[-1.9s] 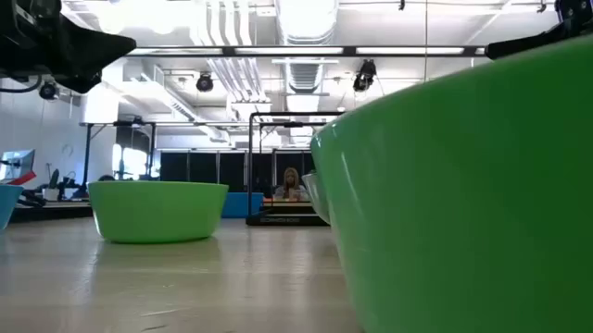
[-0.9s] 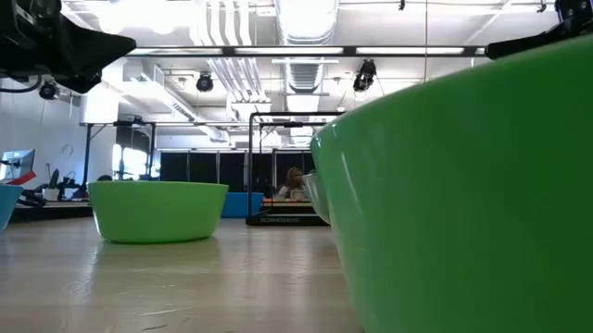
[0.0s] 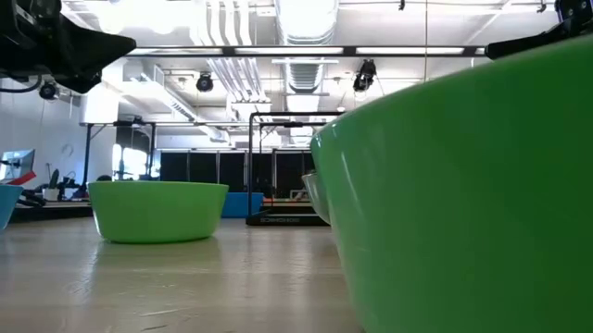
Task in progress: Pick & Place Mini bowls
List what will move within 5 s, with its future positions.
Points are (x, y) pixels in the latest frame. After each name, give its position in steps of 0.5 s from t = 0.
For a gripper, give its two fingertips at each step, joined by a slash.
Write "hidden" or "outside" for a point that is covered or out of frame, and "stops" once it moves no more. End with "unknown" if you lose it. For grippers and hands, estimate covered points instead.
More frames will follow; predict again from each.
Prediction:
robot's left gripper: (131, 45)/(131, 45) (131, 45)/(131, 45) (131, 45)/(131, 45) (131, 44)/(131, 44) (136, 19)/(136, 19) (143, 18)/(143, 18) (155, 12)/(155, 12) (188, 59)/(188, 59) (192, 106)/(192, 106) (189, 129)/(189, 129) (188, 129)/(188, 129)
robot's right gripper: (487, 50)/(487, 50) (487, 50)/(487, 50) (490, 22)/(490, 23) (492, 12)/(492, 12) (492, 8)/(492, 8) (488, 14)/(488, 14) (488, 14)/(488, 14) (488, 14)/(488, 14) (488, 13)/(488, 13) (487, 15)/(487, 15) (484, 19)/(484, 19)

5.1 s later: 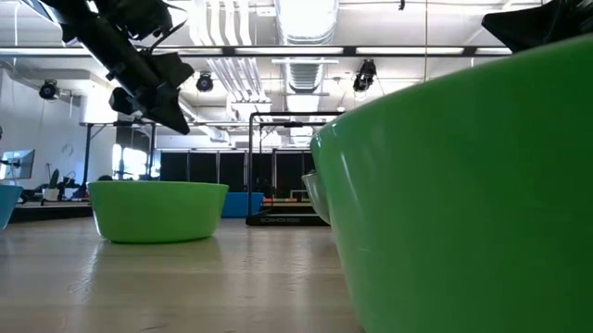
robot's left gripper: (188, 130)/(188, 130) (173, 140)/(173, 140) (161, 153)/(169, 153) (153, 172)/(163, 174) (154, 180)/(164, 183) (159, 181)/(170, 183) (151, 189)/(162, 191) (152, 195)/(163, 197) (154, 196)/(156, 196) (155, 196)/(155, 196) (174, 182)/(174, 182)

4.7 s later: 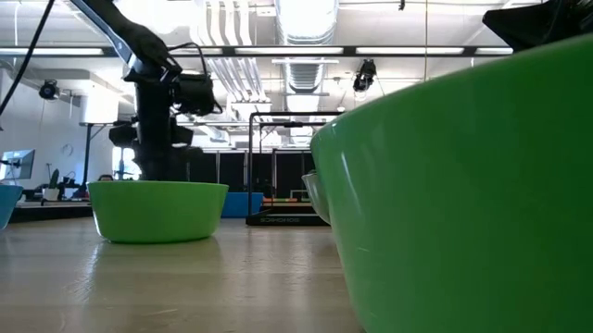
light green mini bowl: hidden hidden hidden (182, 140) (216, 133) (253, 137) (275, 157) (297, 177) (307, 188) (308, 192) (310, 196)
robot's left gripper: (159, 191)/(159, 191) (174, 175)/(174, 175) (188, 150)/(188, 150) (200, 129)/(200, 129) (230, 121)/(230, 121) (278, 121)/(278, 121) (312, 144)/(312, 144) (323, 171)/(323, 171) (328, 181)/(328, 181) (326, 189)/(326, 189) (327, 189)/(327, 189)

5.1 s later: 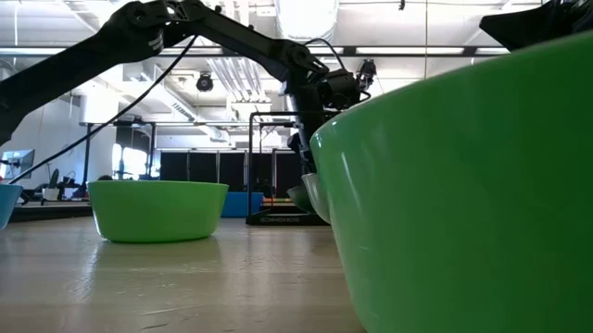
robot's left gripper: (327, 189)/(327, 189) (333, 186)/(334, 187) (333, 186)/(334, 187) (331, 186)/(334, 187) (323, 186)/(326, 188) (323, 183)/(326, 185) (323, 181)/(327, 182) (327, 176)/(330, 177) (324, 146)/(327, 147) (315, 94)/(319, 94) (282, 54)/(286, 52)
robot's right gripper: (481, 22)/(481, 22) (481, 22)/(481, 22) (481, 22)/(481, 22) (481, 21)/(481, 22) (481, 21)/(481, 21) (481, 21)/(481, 21) (481, 21)/(481, 21) (481, 21)/(481, 21) (476, 30)/(476, 30) (477, 32)/(477, 32) (486, 71)/(486, 71)

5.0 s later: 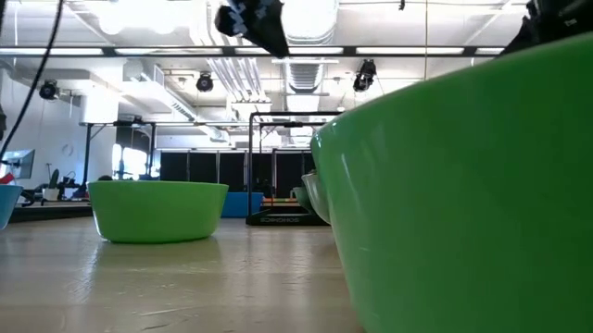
robot's left gripper: (282, 54)/(286, 52) (263, 52)/(267, 49) stops
robot's right gripper: (486, 71)/(486, 71) (496, 119)/(496, 119) (489, 149)/(489, 149) (484, 163)/(484, 163) (470, 171)/(479, 171) (473, 197)/(485, 195) (481, 206)/(481, 205) (448, 164)/(448, 164) (376, 138)/(376, 138) (334, 154)/(334, 154) (323, 175)/(323, 175)

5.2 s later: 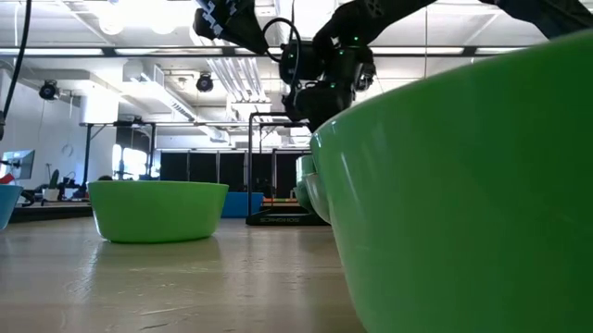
emerald green mini bowl: (316, 176) (314, 180) (314, 185) (315, 189) (317, 193) (317, 202) stops
robot's left gripper: (263, 51)/(267, 48) (264, 50)/(267, 48) (264, 51)/(267, 48) (263, 51)/(267, 48) (264, 50)/(267, 48) (264, 50)/(267, 48) (262, 49)/(265, 46) (241, 56)/(244, 54) (217, 113)/(220, 112) (197, 162)/(203, 161) (201, 187)/(207, 186)
robot's right gripper: (318, 174)/(318, 174) (310, 175)/(310, 175) (310, 176)/(310, 176) (309, 190)/(309, 190) (306, 190)/(306, 190) (301, 189)/(307, 191) (298, 154)/(305, 157) (310, 79)/(314, 83) (331, 31)/(334, 36) stops

